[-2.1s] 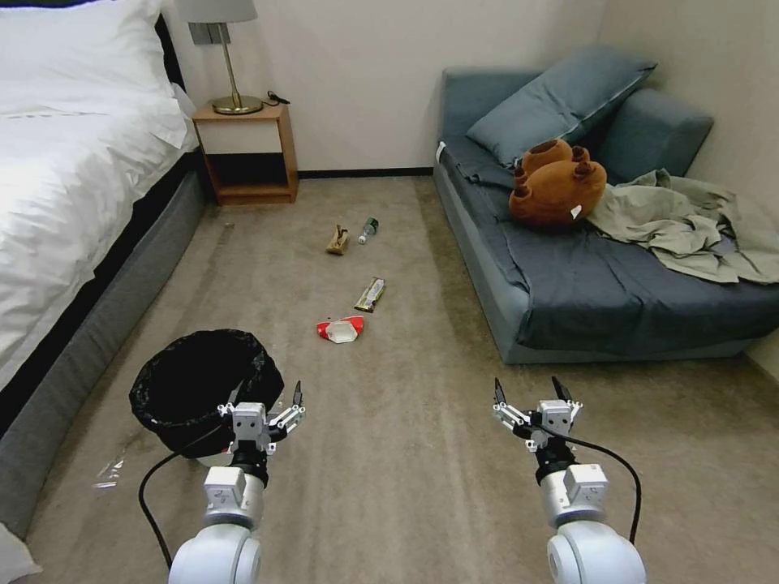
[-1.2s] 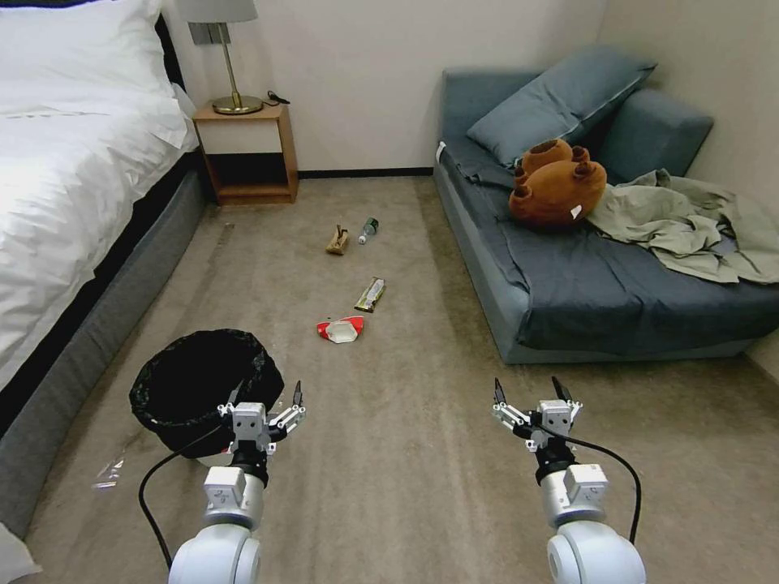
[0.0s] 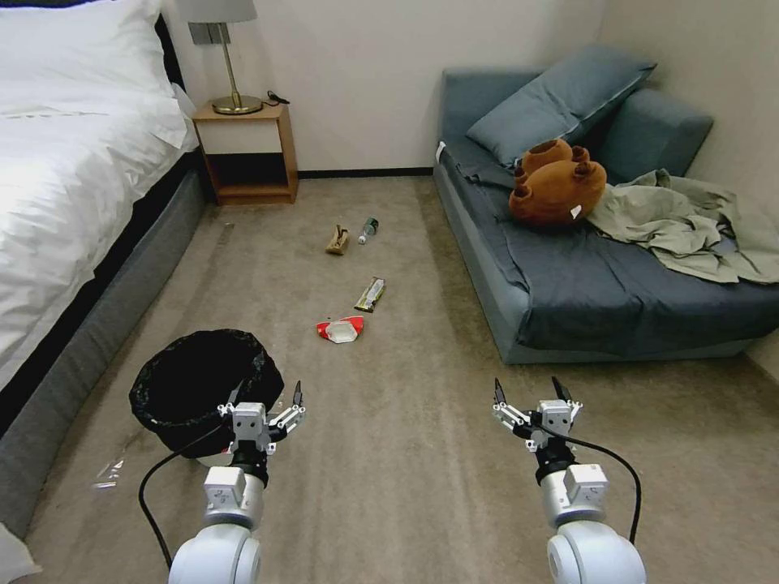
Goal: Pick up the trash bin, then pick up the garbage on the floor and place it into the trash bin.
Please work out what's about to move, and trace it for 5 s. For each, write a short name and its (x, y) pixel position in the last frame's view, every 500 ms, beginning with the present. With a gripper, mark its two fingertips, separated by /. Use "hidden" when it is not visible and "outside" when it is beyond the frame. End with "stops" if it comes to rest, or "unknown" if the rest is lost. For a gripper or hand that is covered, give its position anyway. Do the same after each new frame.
robot's left gripper: (244, 386)/(299, 387) (244, 386)/(299, 387) (244, 386)/(299, 387) (244, 386)/(299, 387) (244, 386)/(299, 387) (205, 385)/(260, 383) (105, 369)/(164, 359) (74, 327)/(142, 324) (21, 341)/(98, 343) (37, 368)/(103, 368) (56, 346)/(117, 345)
robot's right gripper: (552, 380)/(496, 382) (552, 380)/(496, 382) (552, 380)/(496, 382) (552, 380)/(496, 382) (552, 380)/(496, 382) (558, 371)/(506, 374) (602, 351)/(551, 353) (647, 311)/(591, 322) (624, 297)/(572, 319) (604, 316)/(556, 338) (583, 327)/(538, 349)

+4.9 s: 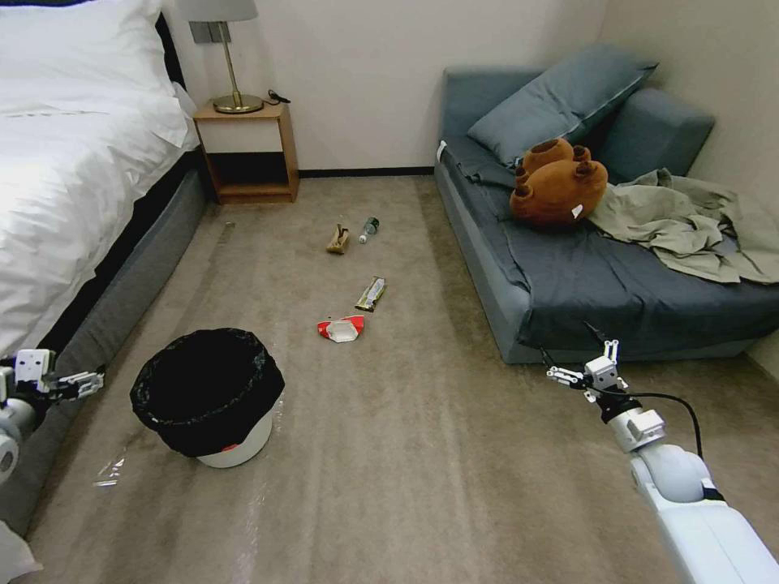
trash bin with black liner: (207, 397) (207, 397) (207, 397) (207, 397) (208, 396) (210, 396) (211, 396) (219, 391) (220, 389) (192, 369) (172, 363)
robot's left gripper: (43, 367)/(106, 367) (94, 332)/(148, 333) (91, 342)/(145, 343) (127, 361)/(175, 361) (136, 376)/(183, 375) (156, 379)/(197, 376) (149, 376)/(170, 375) (161, 375)/(166, 374) (160, 371)/(165, 371) (142, 343)/(145, 343) (110, 330)/(113, 330)
robot's right gripper: (585, 326)/(539, 348) (579, 333)/(534, 353) (571, 335)/(527, 355) (564, 341)/(521, 362) (562, 343)/(520, 364) (564, 343)/(521, 364) (552, 336)/(509, 356) (561, 345)/(518, 363) (569, 348)/(525, 366) (553, 352)/(511, 372) (544, 351)/(502, 375)

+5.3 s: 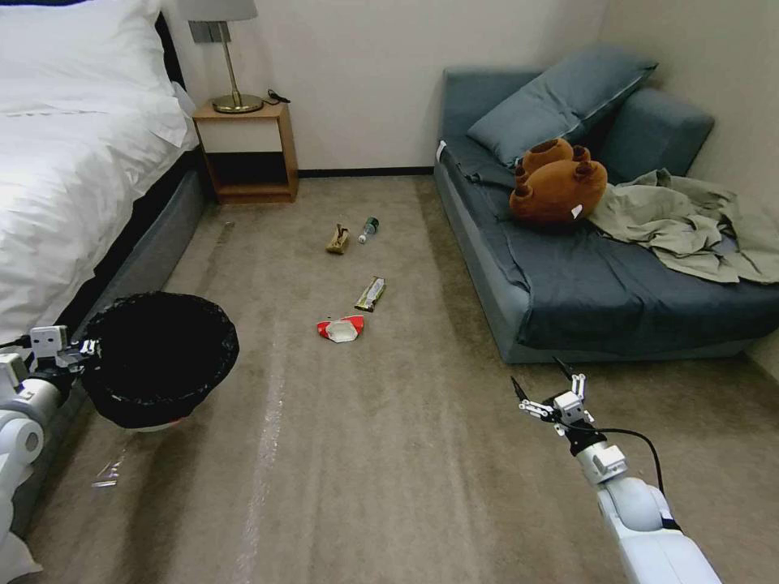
red and white paper packet: (341, 328) (341, 328) (341, 328) (341, 328) (341, 328) (340, 333) (340, 340) (340, 350) (338, 367) (336, 389) (332, 422)
yellow and white snack wrapper: (370, 294) (370, 294) (370, 294) (370, 294) (370, 294) (370, 297) (371, 303) (371, 311) (371, 325) (371, 342) (369, 366)
robot's right gripper: (557, 361)/(515, 381) (588, 396)/(544, 402) (588, 383)/(544, 392) (583, 351)/(537, 365) (584, 346)/(538, 360) (574, 346)/(529, 361) (563, 345)/(519, 359) (553, 338)/(510, 354) (544, 338)/(502, 354) (538, 337)/(496, 353) (515, 313)/(473, 336)

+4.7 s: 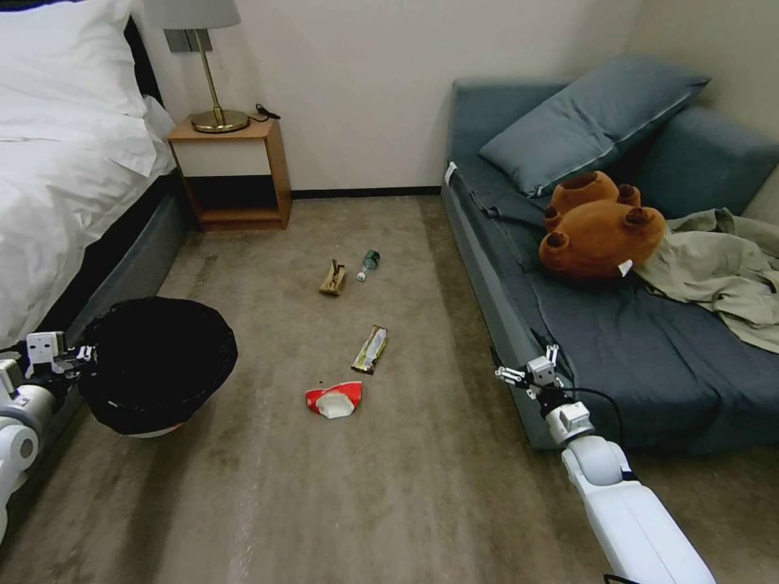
trash bin with black liner: (157, 365) (158, 366) (158, 367) (155, 373) (156, 386) (154, 401) (146, 414) (139, 417) (131, 418) stops
red and white paper packet: (335, 399) (330, 437) (325, 474) (321, 510) (317, 531) (316, 535) (316, 535) (313, 534) (309, 531) (304, 529) (299, 497)
yellow and white snack wrapper: (370, 349) (369, 378) (367, 406) (367, 432) (366, 448) stops
robot's left gripper: (94, 339)/(97, 339) (99, 343)/(102, 343) (94, 343)/(97, 343) (93, 348)/(96, 348) (96, 359)/(99, 358) (98, 379)/(101, 379) (86, 390)/(89, 390) (75, 392)/(78, 391) (60, 394)/(64, 394) (53, 395)/(57, 394) (53, 395)/(57, 395)
robot's right gripper: (534, 335)/(493, 352) (503, 313)/(463, 339) (486, 320)/(448, 348) (460, 333)/(424, 361) (424, 348)/(395, 384) (356, 384)/(343, 430) (329, 455)/(338, 507) (312, 502)/(331, 553) (318, 509)/(338, 555) (307, 517)/(318, 549) (306, 529)/(308, 535)

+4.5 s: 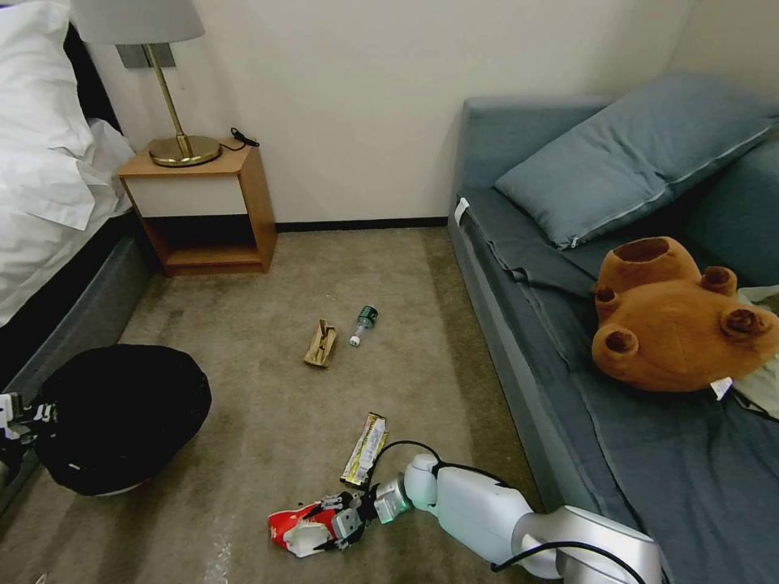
trash bin with black liner: (123, 420) (127, 420) (131, 420) (144, 417) (169, 411) (193, 405) (207, 403) (200, 408) (196, 411) (195, 412) (191, 415)
red and white paper packet: (304, 529) (299, 497) (293, 465) (279, 433) (253, 403) (227, 372) (230, 408) (196, 438) (197, 442) (195, 442) (190, 445)
robot's left gripper: (53, 395)/(57, 394) (53, 395)/(57, 395) (57, 397)/(60, 396) (84, 392)/(88, 392) (119, 382)/(122, 382) (141, 378)/(144, 378) (154, 376)/(156, 376) (144, 380)/(146, 380) (139, 386)/(142, 386) stops
robot's right gripper: (307, 517)/(318, 549) (306, 529)/(308, 535) (305, 508)/(305, 508) (290, 411)/(290, 411) (239, 360)/(239, 360) (226, 377)/(226, 377) (232, 385)/(235, 402) (212, 351)/(218, 398) (311, 337)/(310, 381) (337, 403)/(335, 447) (346, 425)/(348, 470)

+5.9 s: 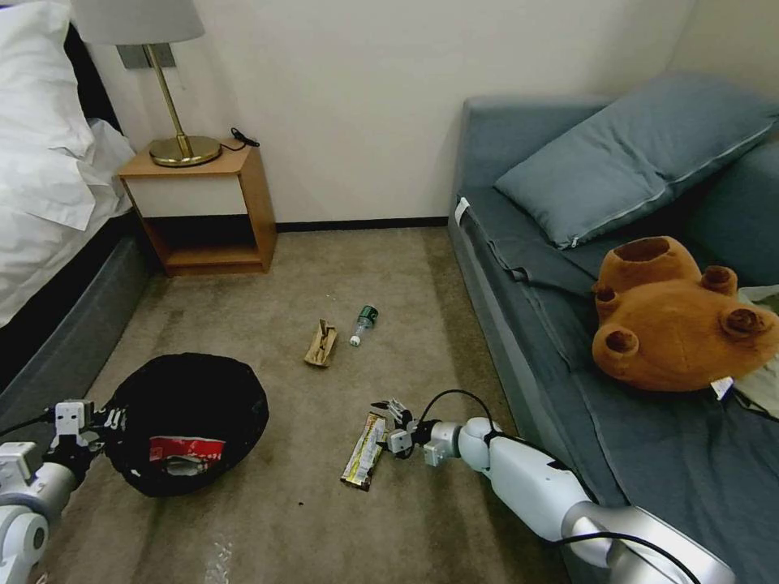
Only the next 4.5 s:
red and white paper packet: (186, 455) (194, 460) (187, 464) (187, 465) (187, 465) (187, 465) (186, 465) (187, 464) (190, 449) (199, 444)
yellow and white snack wrapper: (365, 451) (365, 451) (365, 451) (364, 451) (360, 443) (356, 433) (352, 422) (341, 325) (228, 318) (195, 378)
robot's left gripper: (128, 397)/(131, 397) (135, 402)/(138, 402) (131, 405)/(134, 405) (129, 407)/(132, 407) (127, 410)/(130, 410) (124, 409)/(127, 409) (125, 409)/(128, 409) (126, 408)/(129, 408) (129, 394)/(132, 393) (142, 387)/(144, 387)
robot's right gripper: (373, 406)/(377, 444) (381, 416)/(387, 454) (373, 426)/(379, 465) (363, 433)/(369, 472) (357, 438)/(361, 471) (359, 455)/(360, 466) (350, 433)/(350, 433) (339, 338)/(339, 338) (246, 322)/(246, 322) (191, 410)/(191, 410)

